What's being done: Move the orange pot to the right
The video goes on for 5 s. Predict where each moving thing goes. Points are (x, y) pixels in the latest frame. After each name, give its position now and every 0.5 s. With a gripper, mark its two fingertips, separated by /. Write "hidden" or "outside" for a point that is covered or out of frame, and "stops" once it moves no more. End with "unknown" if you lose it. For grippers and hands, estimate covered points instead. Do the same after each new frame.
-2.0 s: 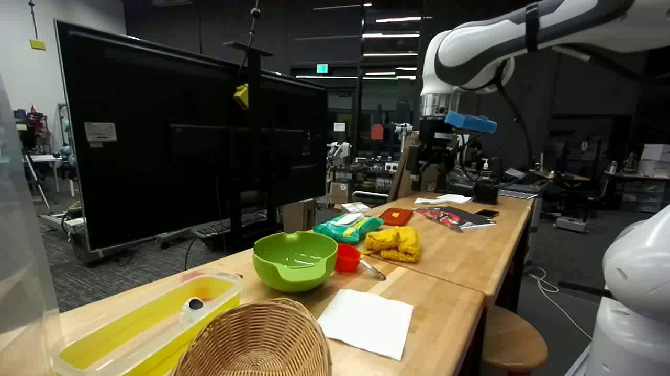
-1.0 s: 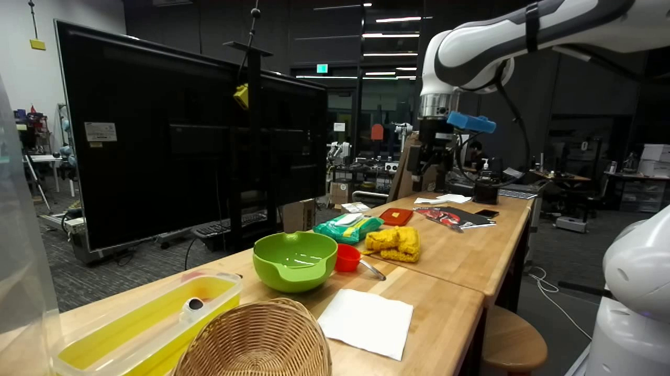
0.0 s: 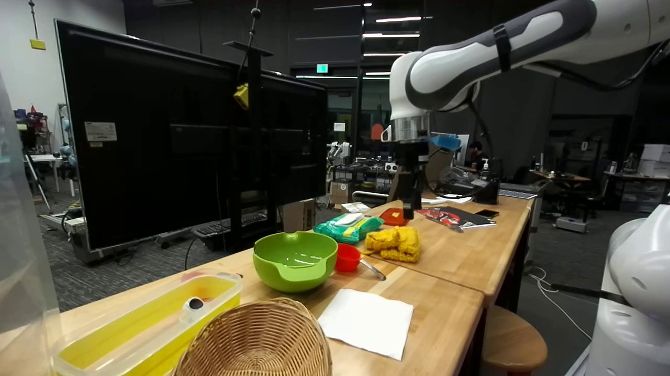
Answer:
gripper: (417, 209)/(409, 217) (383, 222)/(364, 227) (379, 244)/(357, 249) (385, 253)/(365, 260) (398, 255)/(382, 267) (390, 253)/(374, 265) (383, 258)/(366, 270) (376, 262)/(357, 273) (370, 269)/(360, 275) (366, 271)/(362, 273) (365, 269)/(362, 270)

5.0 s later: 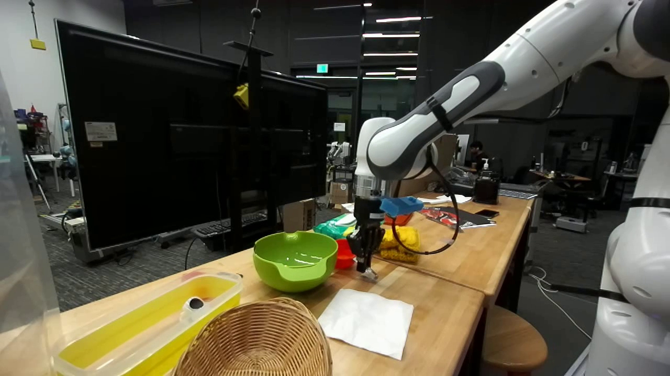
orange pot with metal handle: (348, 257) (353, 241) (364, 228) (384, 219) (401, 217) (413, 219) (411, 220) (402, 217) (393, 217) (389, 226) (384, 234)
gripper: (365, 269)/(362, 270) (366, 255)/(362, 256) (373, 241)/(368, 241) (390, 231)/(384, 229) (401, 228)/(396, 226) (408, 230)/(403, 228) (408, 234)/(403, 232) (398, 228)/(394, 226) (388, 228)/(383, 225) (388, 236)/(383, 234) (396, 240)/(378, 231)

